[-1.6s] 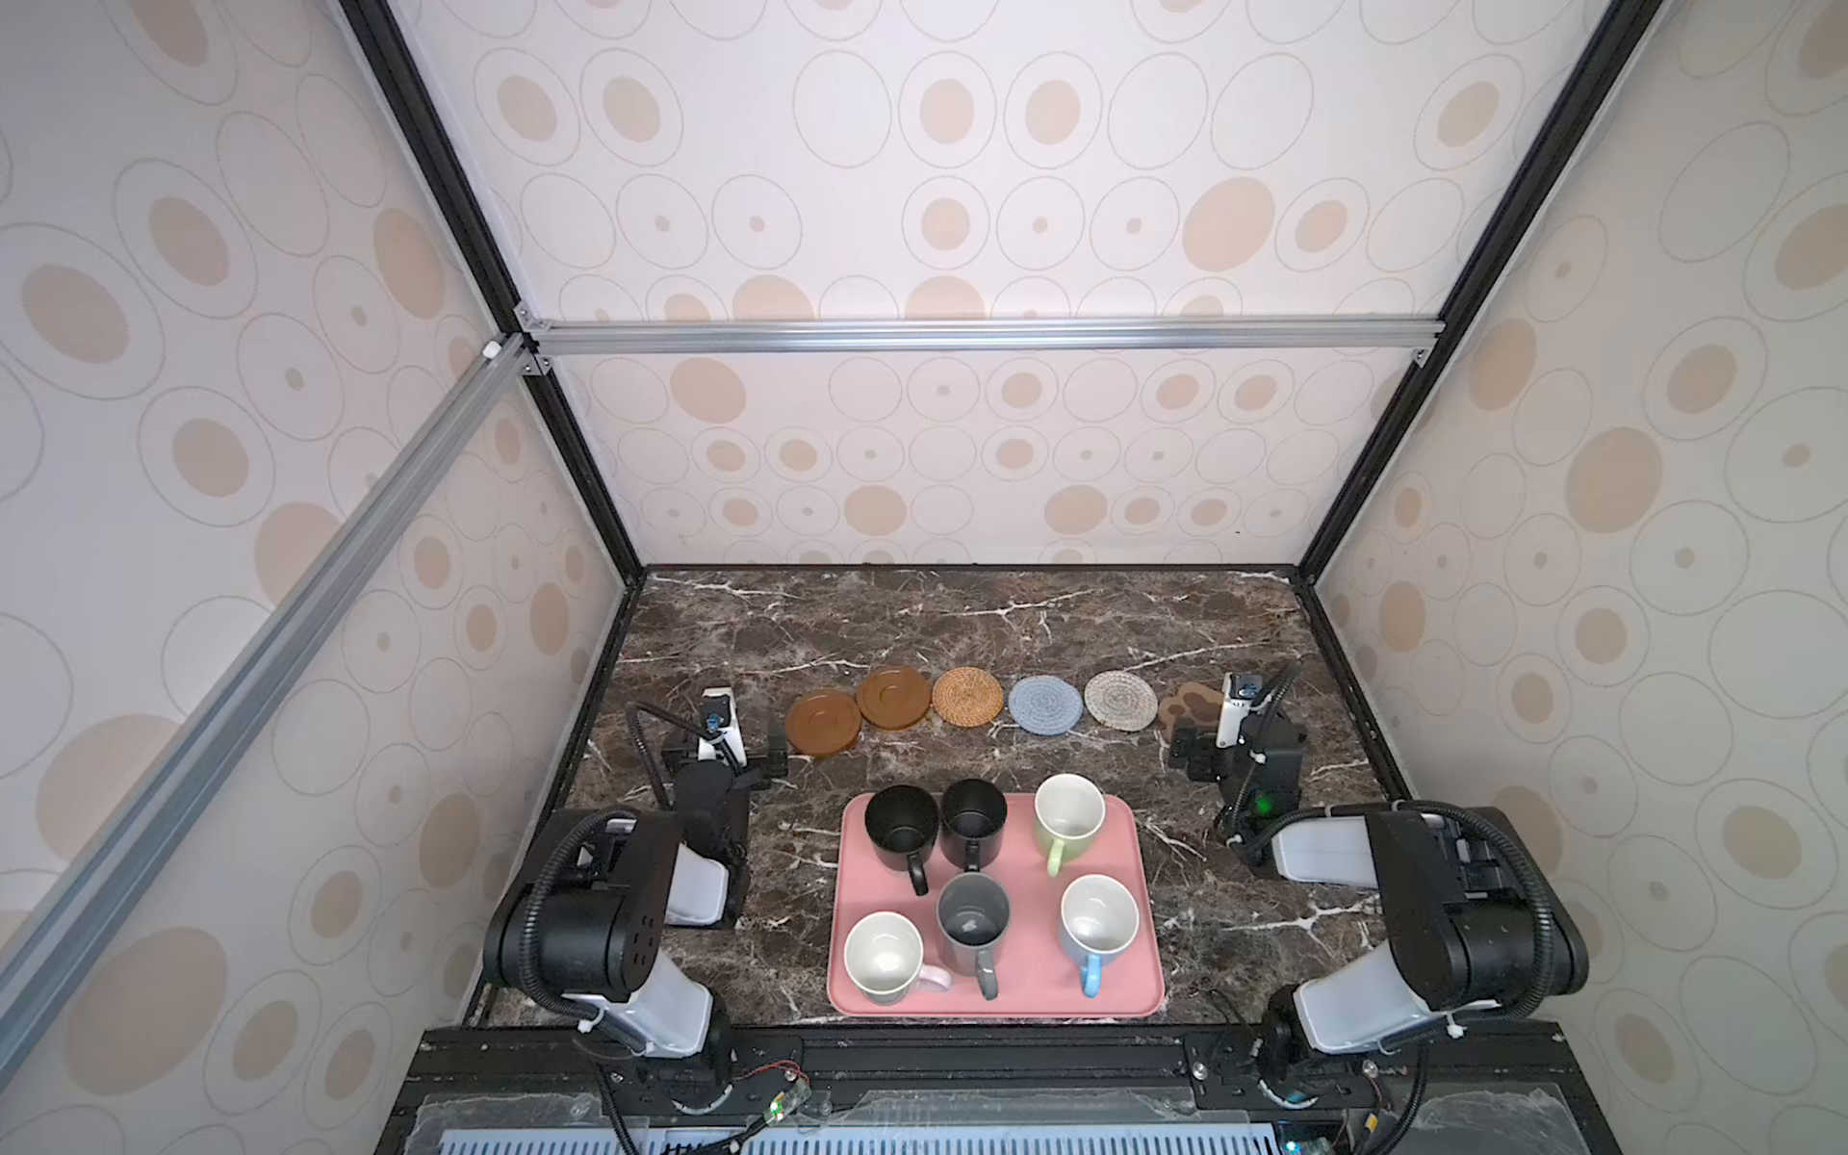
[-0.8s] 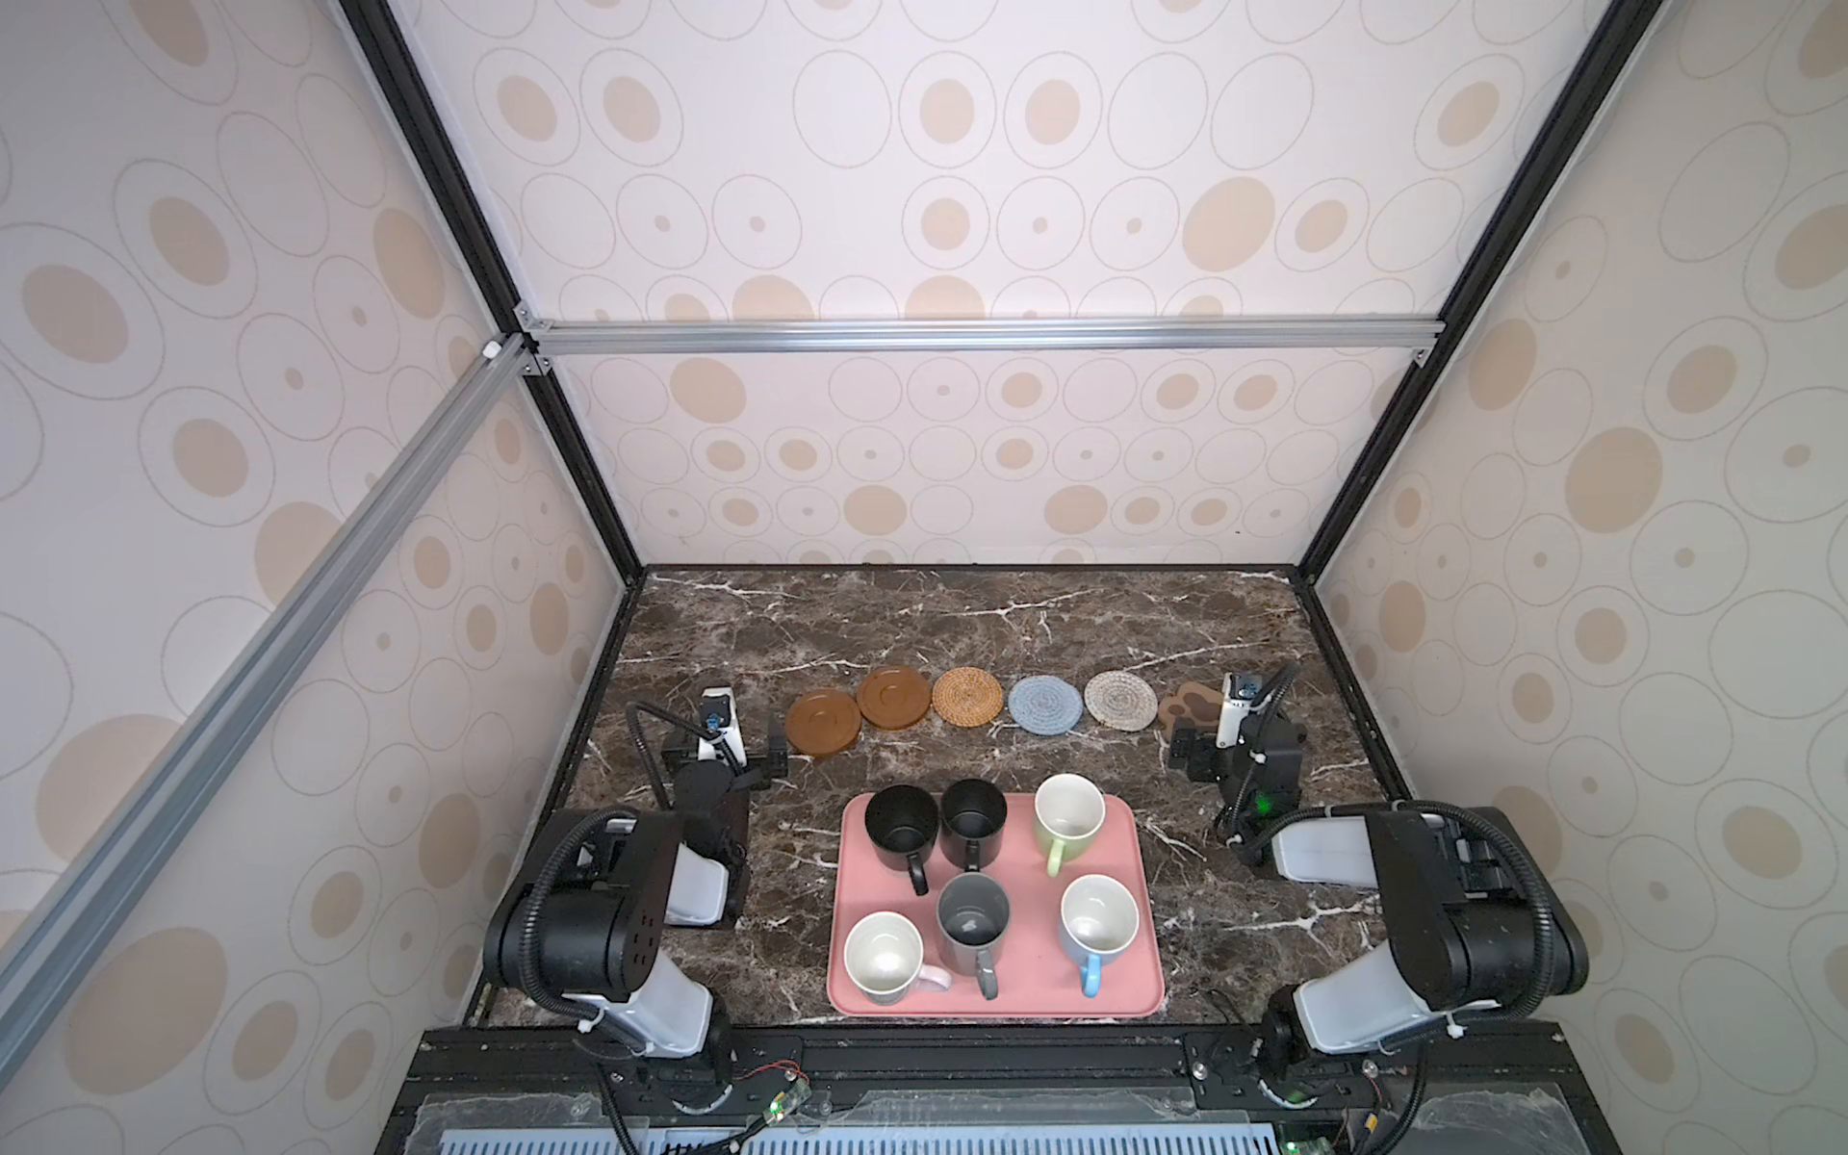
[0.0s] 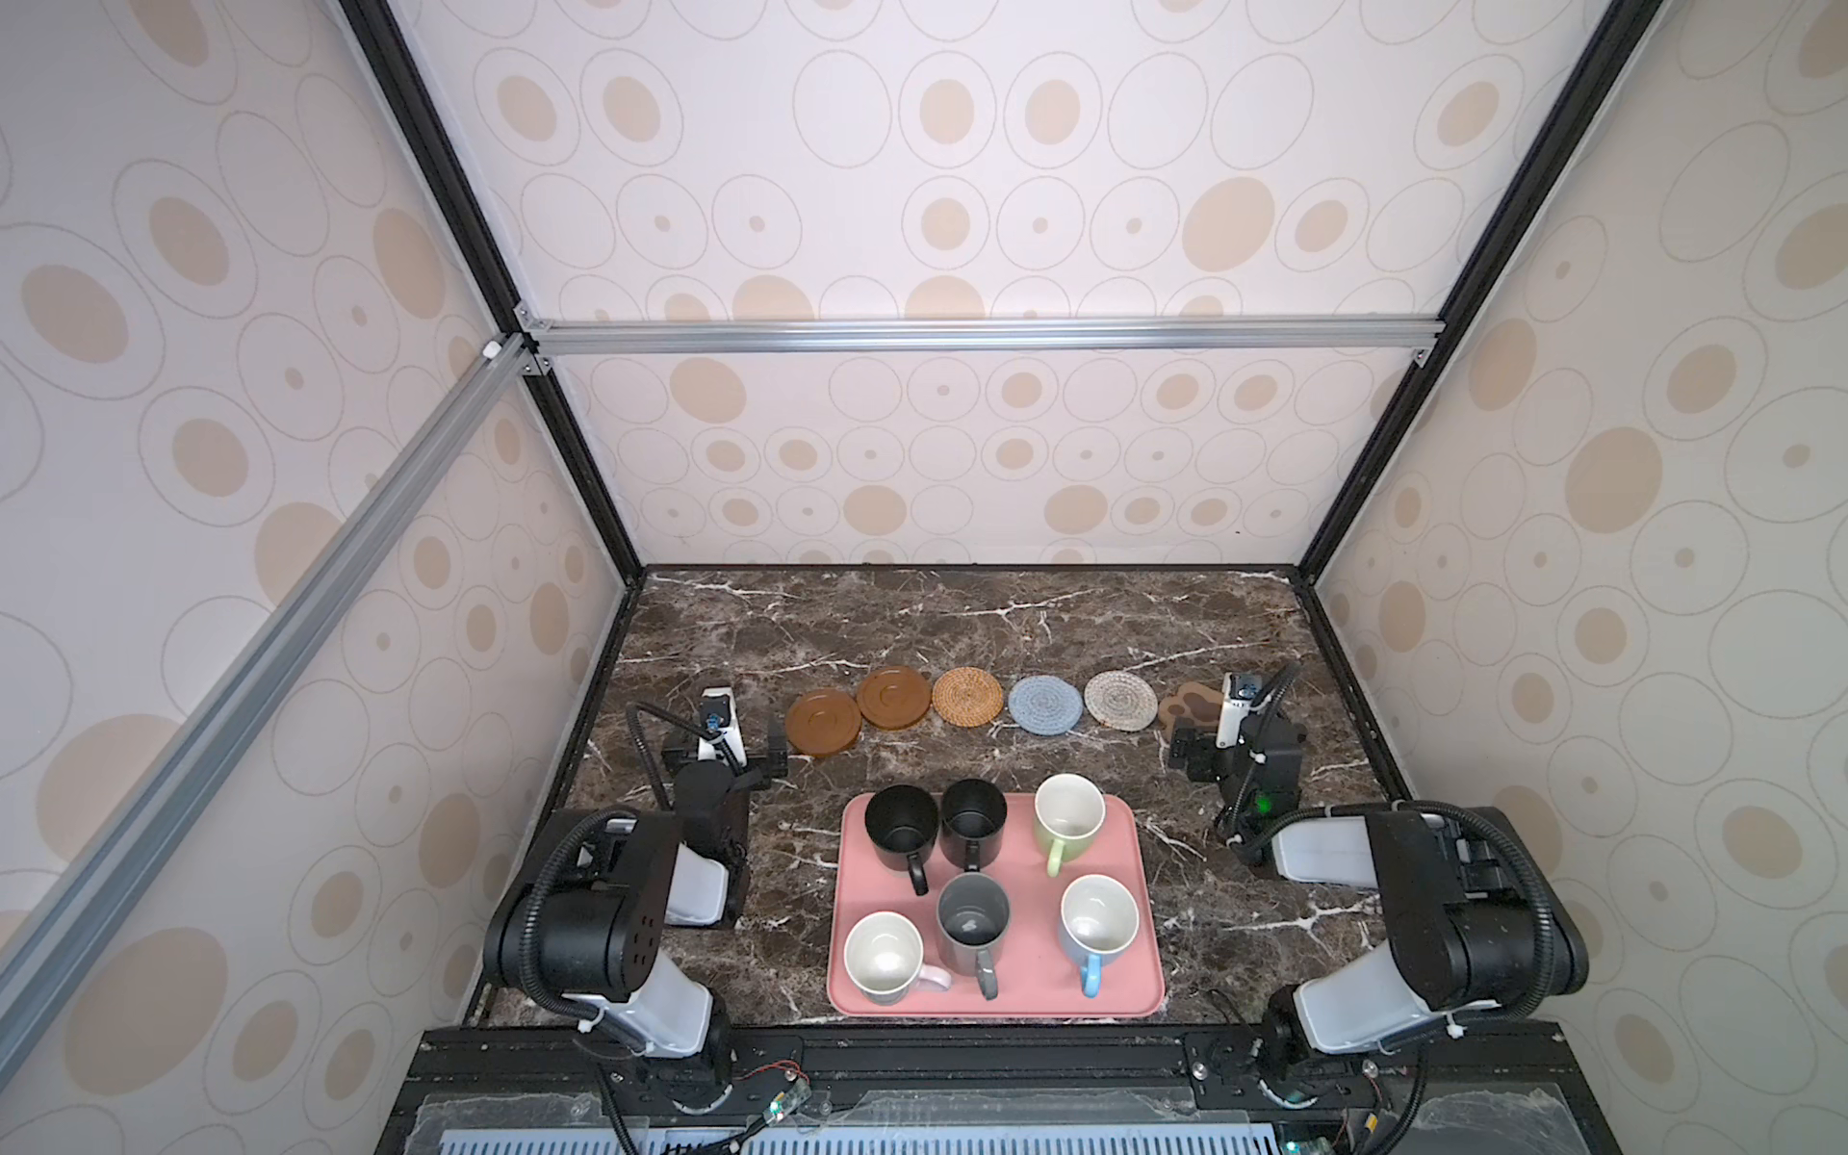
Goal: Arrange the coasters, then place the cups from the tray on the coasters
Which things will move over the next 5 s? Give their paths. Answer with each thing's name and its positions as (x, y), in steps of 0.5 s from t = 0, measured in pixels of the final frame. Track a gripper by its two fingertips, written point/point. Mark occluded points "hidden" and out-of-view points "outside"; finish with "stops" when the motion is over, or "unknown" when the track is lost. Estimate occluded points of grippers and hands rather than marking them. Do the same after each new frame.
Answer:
round brown wooden coaster: (895, 696) (895, 696) (895, 696) (895, 696) hidden (895, 696) (897, 690) (901, 679) (900, 661) (895, 661) (884, 658)
robot's left gripper: (693, 716)/(769, 712) (691, 717)/(768, 713) (704, 677)/(781, 665) (807, 730)/(873, 720) (871, 704)/(932, 697) (903, 702)/(962, 696) (909, 696)/(966, 691) (913, 662)/(970, 657) (902, 644)/(960, 635) (890, 647)/(949, 638) (874, 647)/(934, 640)
robot's right gripper: (1185, 715)/(1256, 719) (1187, 716)/(1257, 720) (1211, 663)/(1285, 681) (1165, 731)/(1235, 755) (1136, 748)/(1198, 768) (1126, 762)/(1187, 780) (1122, 767)/(1183, 784) (1124, 770)/(1185, 786) stops

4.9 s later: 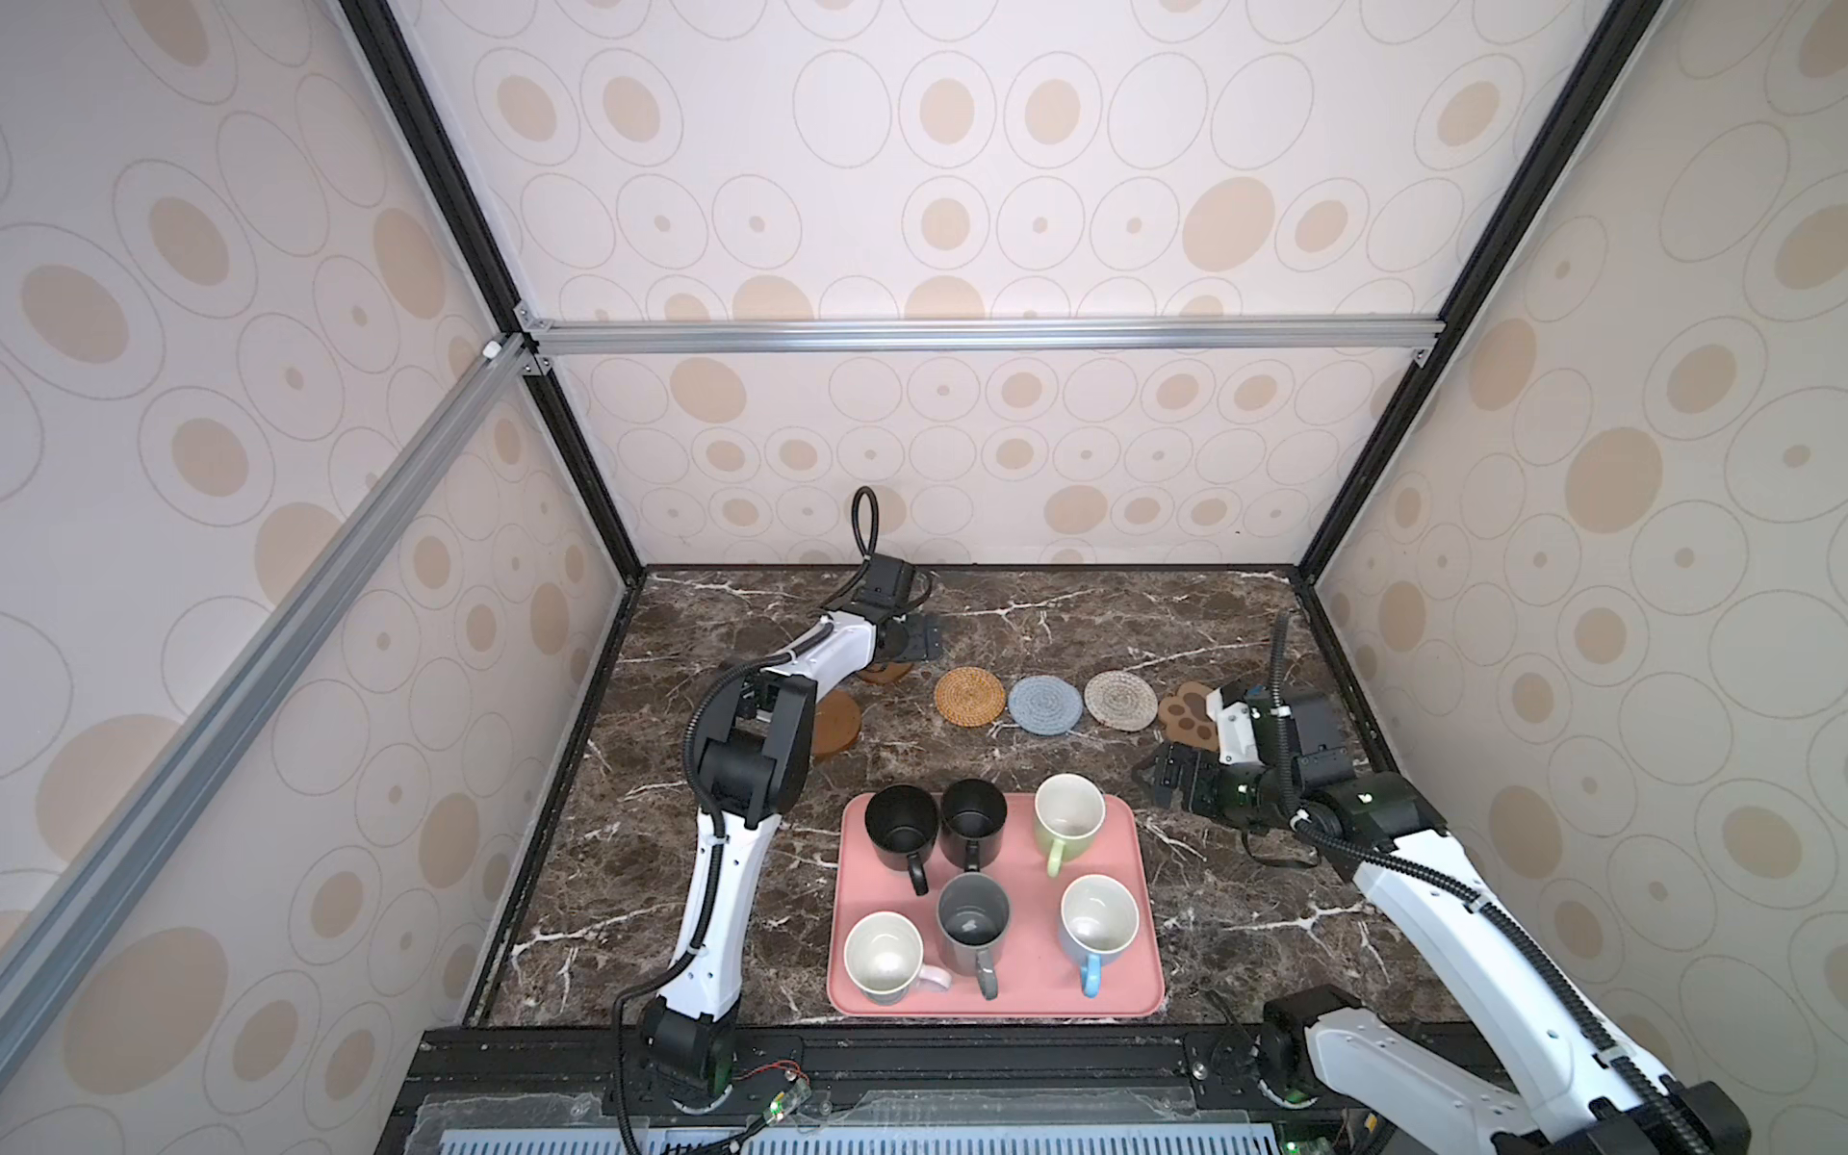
robot's left gripper: (873, 647)/(933, 640) (888, 645)/(947, 639) (928, 626)/(987, 625) (975, 675)/(1035, 680) (975, 696)/(1035, 698) (992, 680)/(1049, 682) (977, 663)/(1033, 660) stops

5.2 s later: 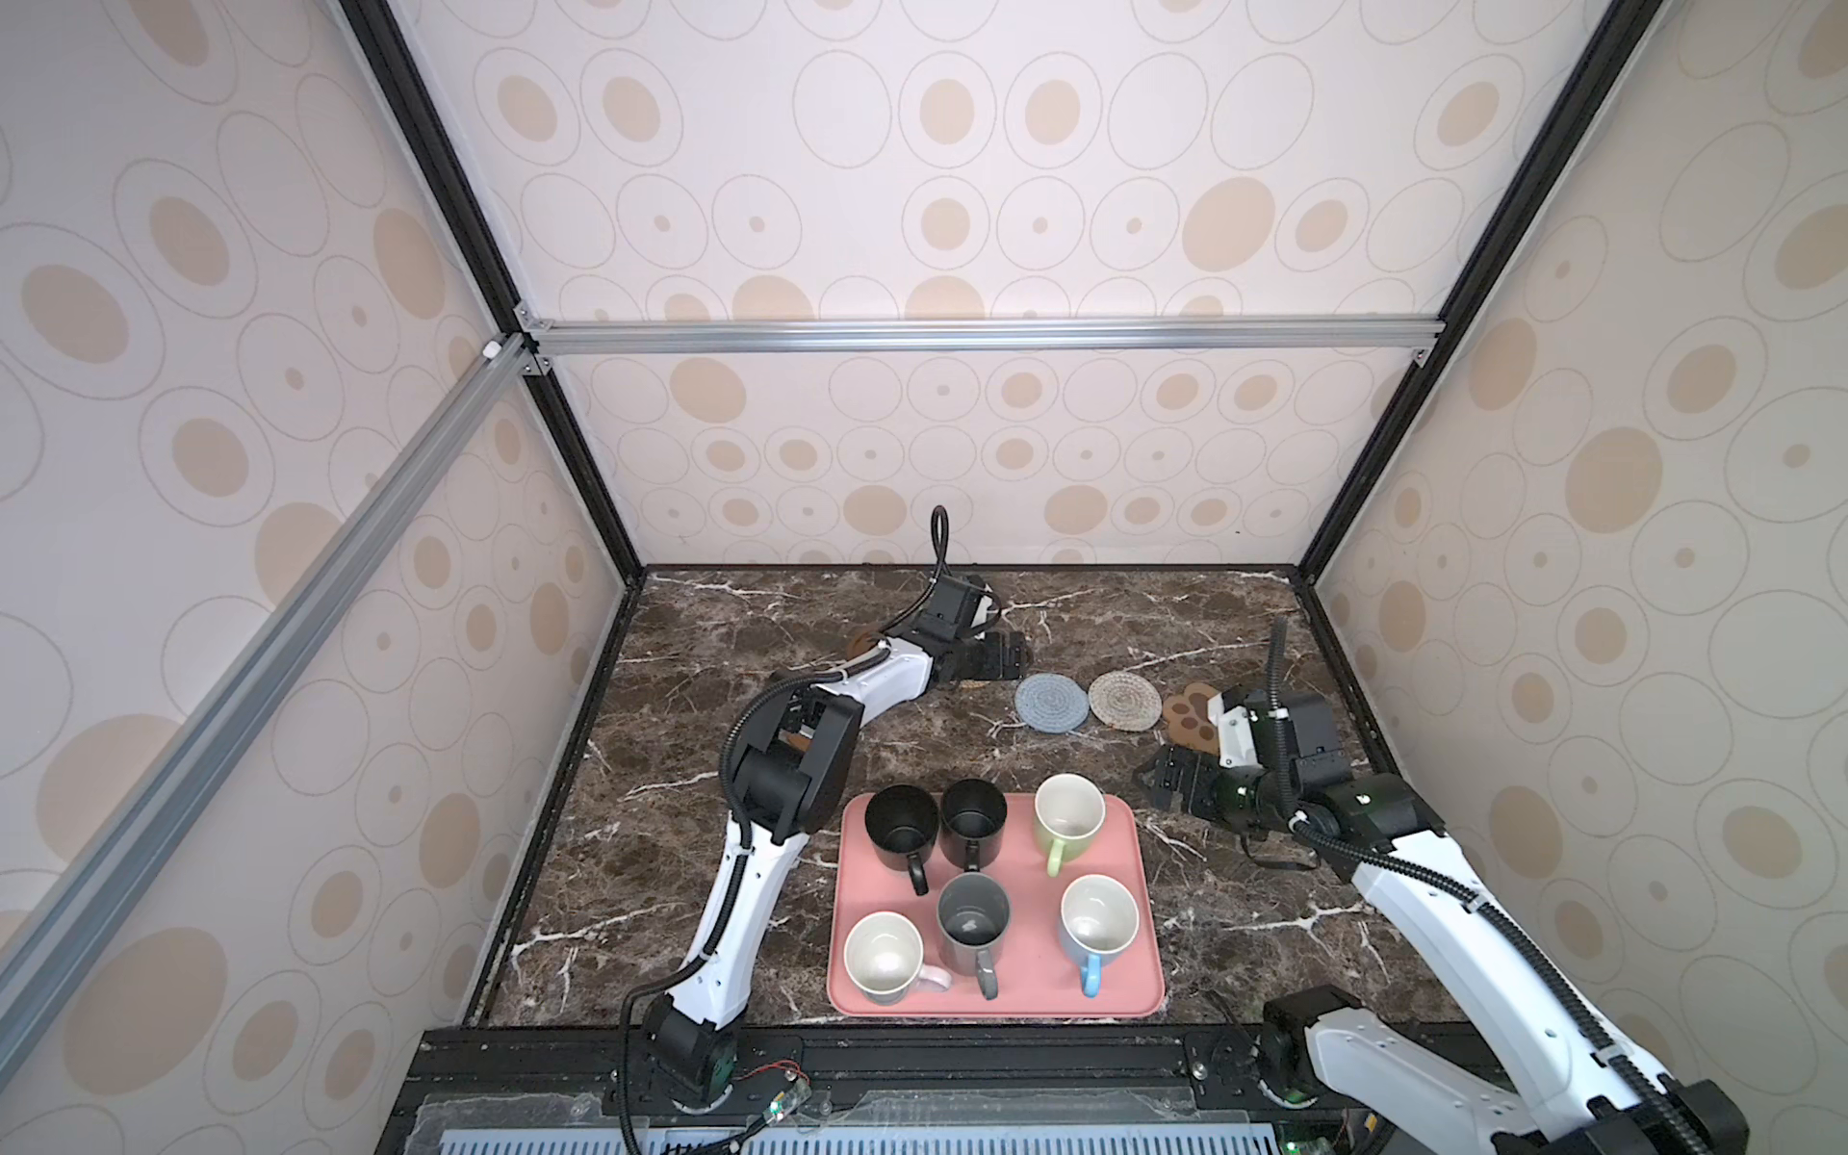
light blue coaster: (1051, 705) (1051, 705) (1051, 705) (1051, 705) (1051, 705) (1051, 705) (1051, 705) (1051, 702) (1051, 681) (1061, 669) (1065, 667)
robot's left gripper: (980, 663)/(1036, 660) (980, 663)/(1037, 660) (983, 665)/(1040, 662) (987, 651)/(1046, 648) (951, 627)/(1016, 624) (870, 671)/(936, 661) (846, 718)/(910, 705) (841, 724)/(905, 708) stops
robot's right gripper: (1137, 774)/(1199, 795) (1137, 773)/(1199, 795) (1137, 773)/(1200, 795) (1140, 772)/(1202, 794) (1137, 770)/(1200, 790) (1080, 677)/(1137, 695) (1013, 669)/(1061, 688) (996, 680)/(1041, 701) (994, 654)/(1040, 673) (1019, 644)/(1065, 666) (1016, 644)/(1062, 666)

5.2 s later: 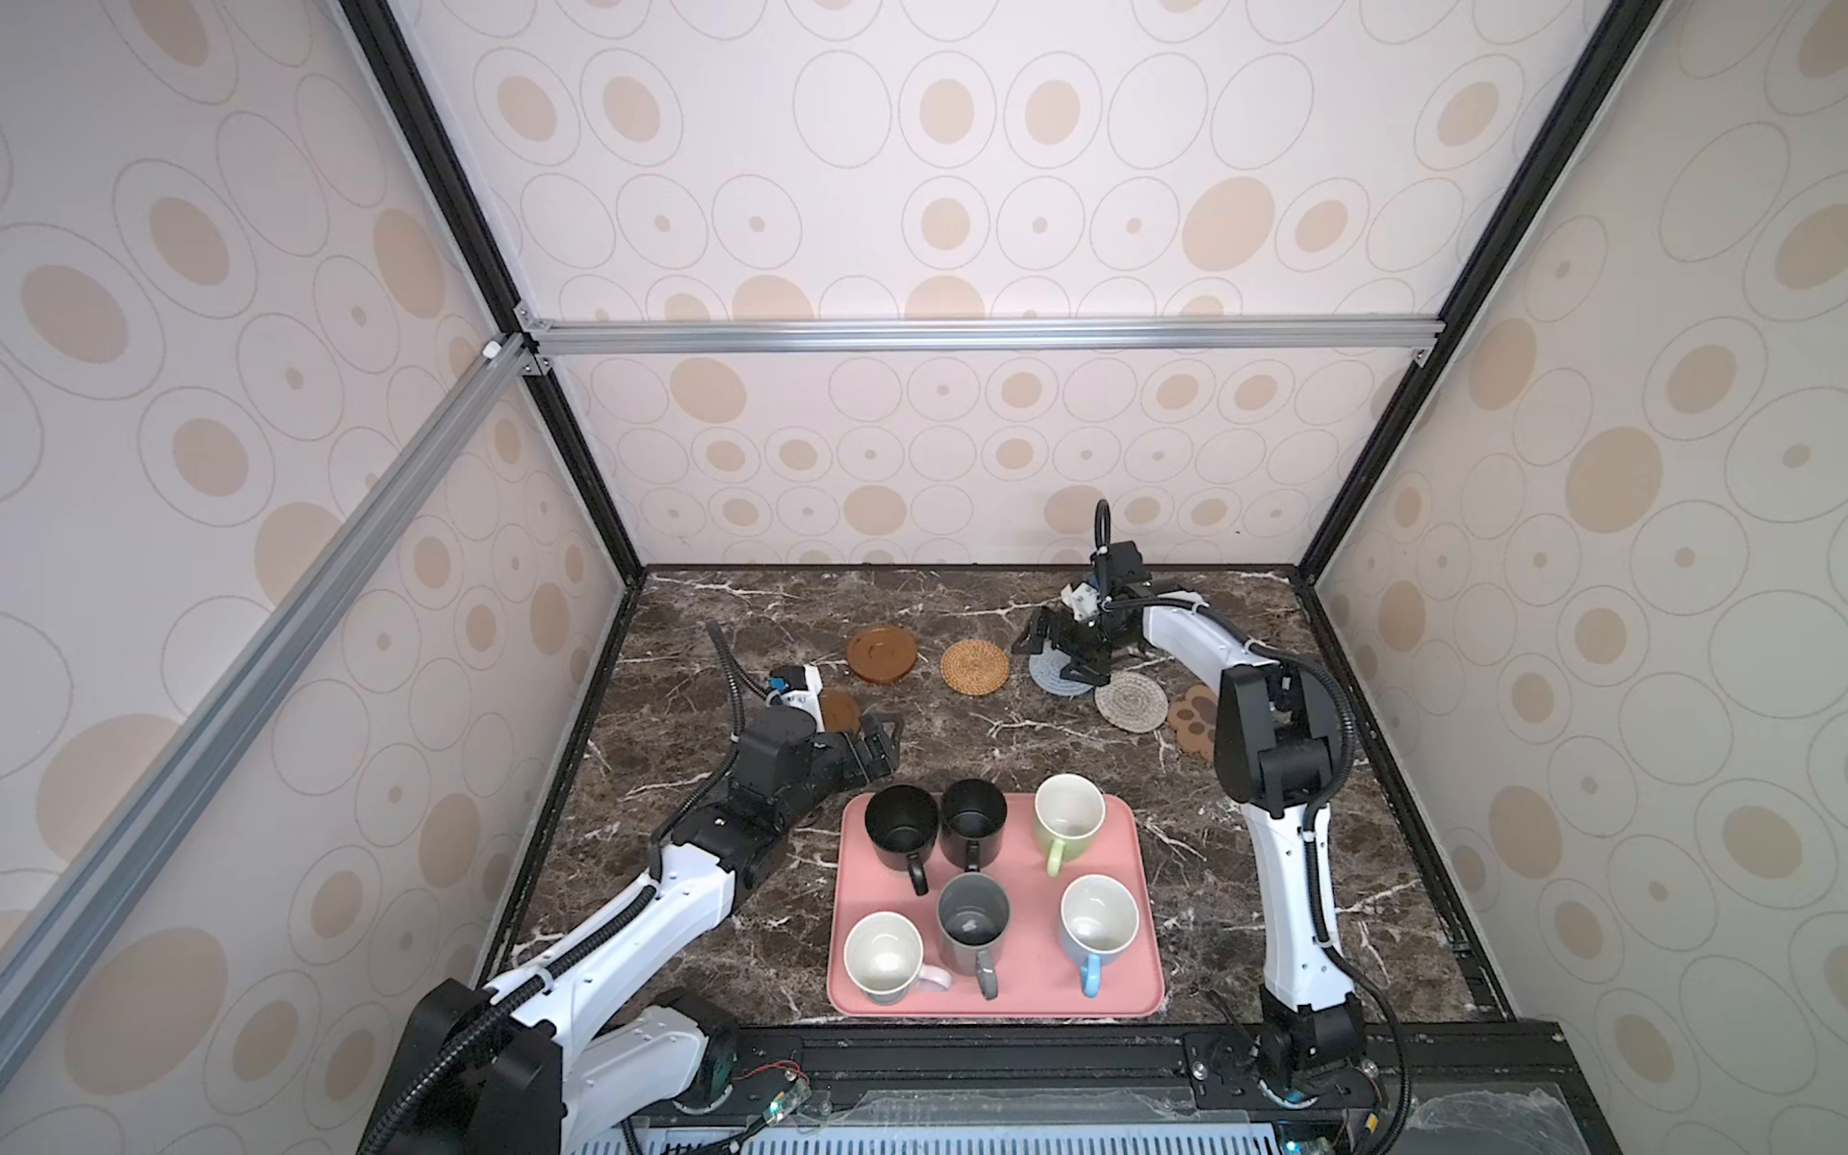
robot's right gripper: (1015, 643)/(1059, 666) (1014, 635)/(1058, 659) (996, 622)/(1037, 646) (945, 645)/(986, 664) (934, 667)/(977, 685) (930, 665)/(973, 684) (931, 660)/(974, 679) (927, 649)/(968, 670) (920, 618)/(959, 641) (927, 631)/(968, 654) (929, 632)/(971, 653)

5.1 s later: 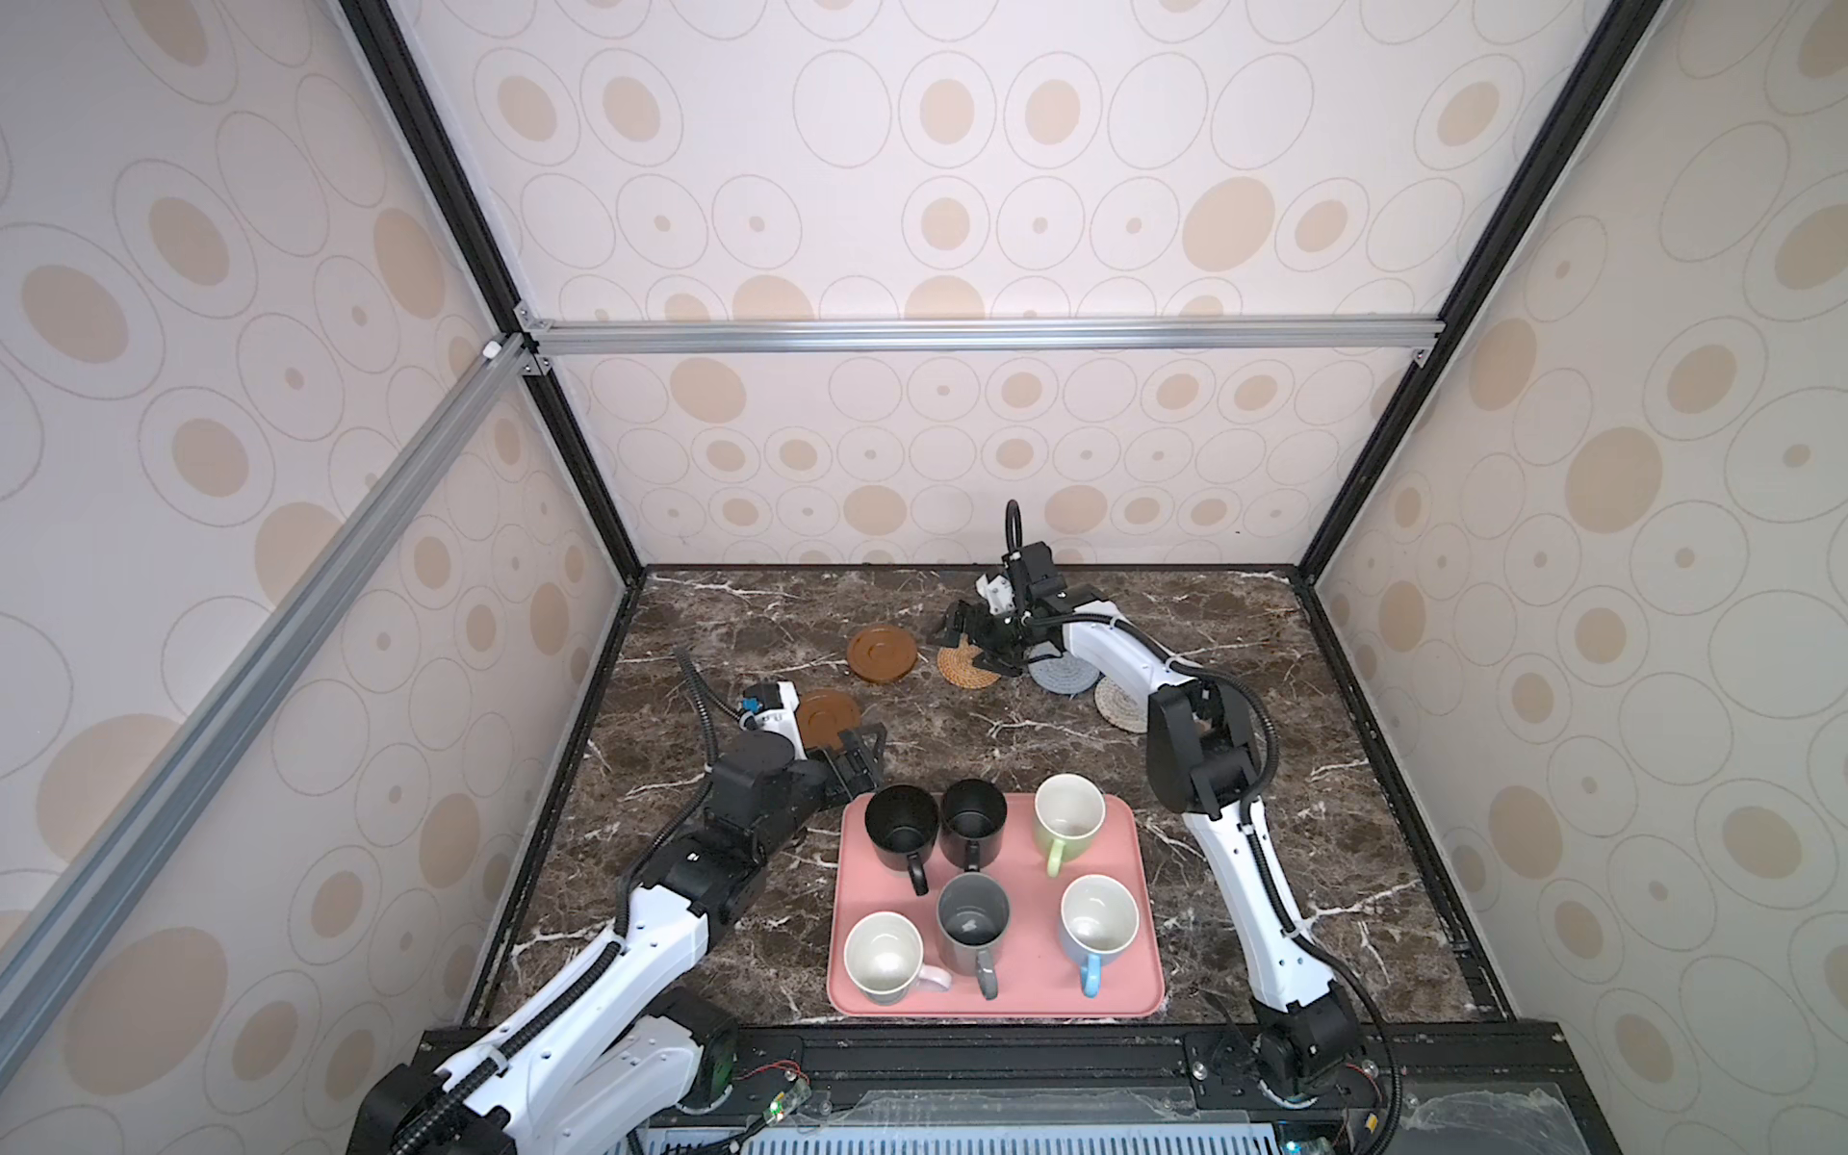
robot's right gripper: (931, 632)/(973, 654) (934, 632)/(977, 653) (935, 629)/(976, 653) (934, 625)/(974, 652) (933, 624)/(972, 651) (931, 622)/(970, 650) (930, 621)/(967, 649) (927, 617)/(964, 646) (926, 615)/(964, 643) (934, 587)/(976, 612) (1018, 643)/(1074, 657)

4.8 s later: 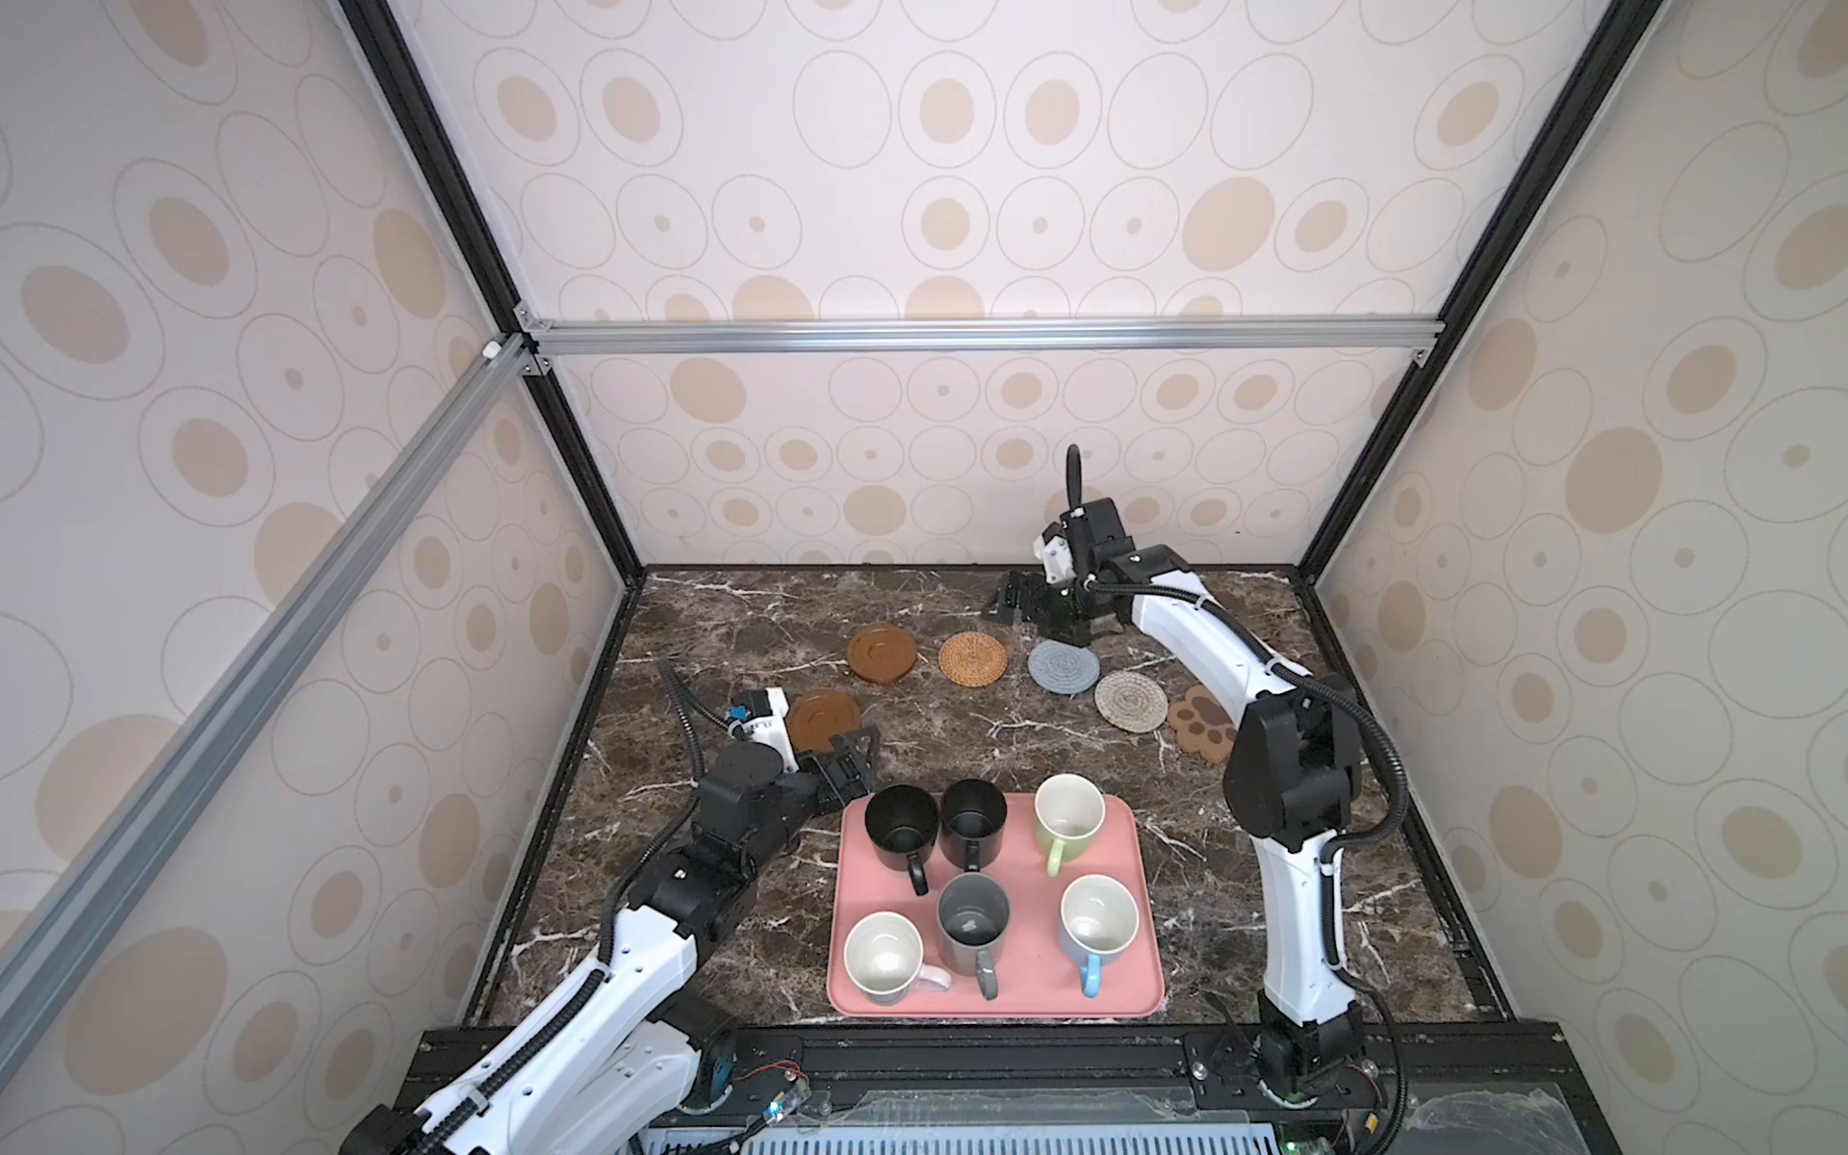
robot's left gripper: (815, 753)/(875, 731) (818, 759)/(877, 735) (818, 759)/(876, 735) (816, 758)/(875, 733) (816, 758)/(875, 733) (811, 764)/(872, 739) (802, 730)/(865, 704) (822, 721)/(883, 707) (843, 731)/(897, 721) (856, 721)/(906, 713) (884, 729)/(934, 722)
robot's right gripper: (984, 606)/(1036, 623) (1032, 665)/(1088, 680) (1028, 669)/(1081, 687) (1035, 664)/(1085, 686) (1031, 658)/(1080, 682) (1031, 657)/(1079, 681) (1058, 639)/(1112, 656) (1094, 692)/(1152, 708) (1102, 707)/(1161, 725) stops

